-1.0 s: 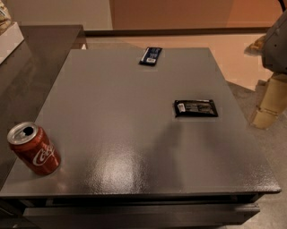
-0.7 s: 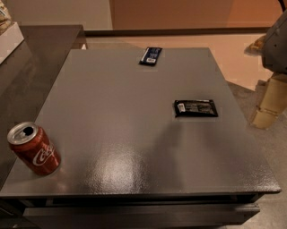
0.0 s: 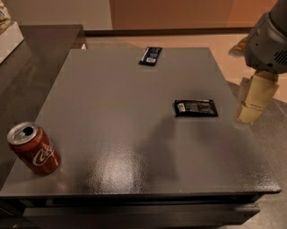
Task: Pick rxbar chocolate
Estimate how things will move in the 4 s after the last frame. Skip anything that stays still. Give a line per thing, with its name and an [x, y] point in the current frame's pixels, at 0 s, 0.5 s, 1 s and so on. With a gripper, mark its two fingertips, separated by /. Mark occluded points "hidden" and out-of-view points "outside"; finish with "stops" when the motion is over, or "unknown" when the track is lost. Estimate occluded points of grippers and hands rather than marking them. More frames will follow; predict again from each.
black rxbar chocolate bar: [196, 108] [196, 108] [196, 108] [196, 108] [196, 108] [196, 108] [196, 104] [195, 99] [194, 93]
robot gripper: [241, 126]/[231, 53] [220, 123]/[211, 59] [210, 123]/[200, 66] [205, 126]/[195, 72] [200, 128]/[189, 78] [194, 125]/[188, 91] [190, 118]/[188, 92] [189, 109]/[187, 88] [187, 100]/[187, 83]

